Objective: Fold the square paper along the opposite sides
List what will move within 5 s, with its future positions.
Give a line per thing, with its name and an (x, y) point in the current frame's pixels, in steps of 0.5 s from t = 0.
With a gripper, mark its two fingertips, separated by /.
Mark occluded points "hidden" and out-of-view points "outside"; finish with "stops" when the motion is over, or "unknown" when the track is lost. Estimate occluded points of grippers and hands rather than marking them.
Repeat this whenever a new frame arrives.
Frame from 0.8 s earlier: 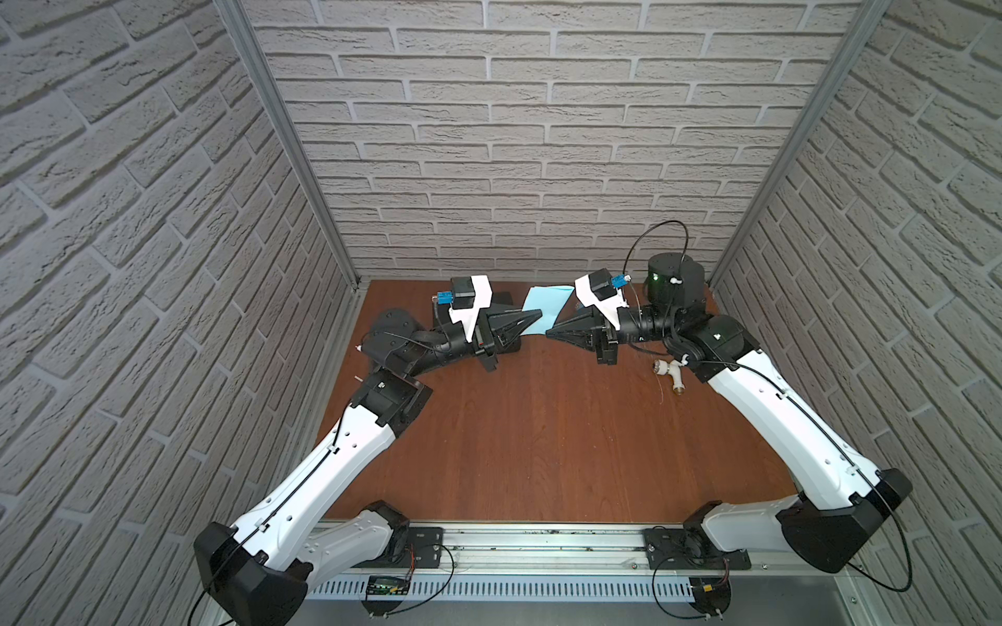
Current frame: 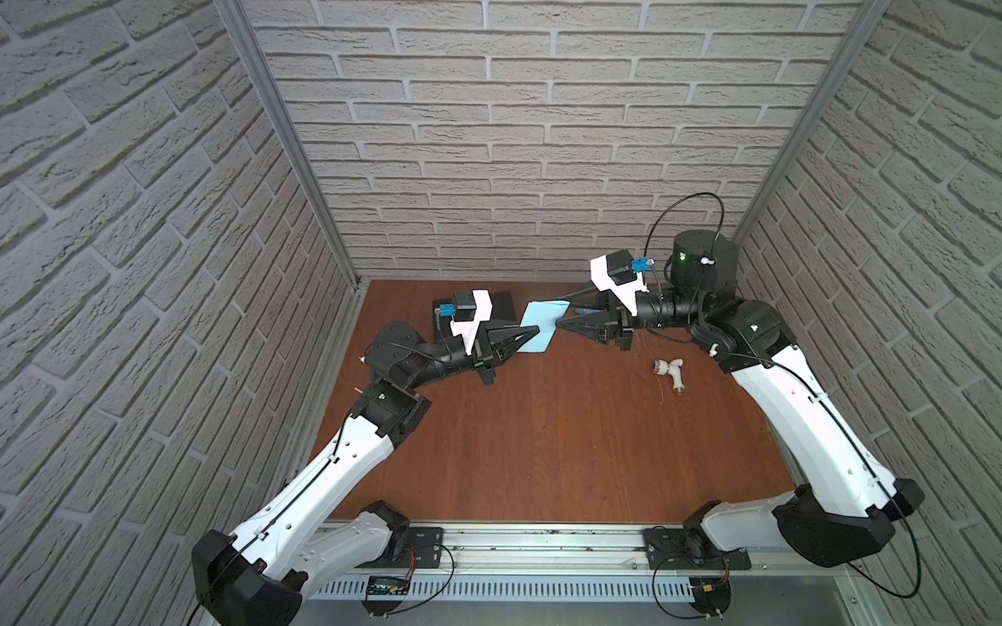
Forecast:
light blue paper: (540, 327) (540, 327) (540, 328) (539, 336) (536, 350) (516, 390) (499, 425) stops
robot's left gripper: (536, 327)/(537, 328) (537, 328)/(537, 329) (537, 328)/(538, 329) (537, 331)/(538, 332) (534, 348)/(534, 349) (527, 407)/(528, 407) (493, 426)/(511, 420) (463, 426)/(498, 414) (389, 354)/(432, 346) (394, 378)/(431, 378) (394, 355)/(431, 354)
robot's right gripper: (557, 322)/(557, 303) (555, 320)/(555, 309) (556, 321)/(556, 315) (558, 320)/(558, 320) (558, 344)/(574, 303) (571, 358)/(603, 340) (572, 359)/(604, 343) (573, 358)/(606, 342) (643, 370)/(683, 366) (643, 357)/(681, 354) (640, 358)/(677, 354)

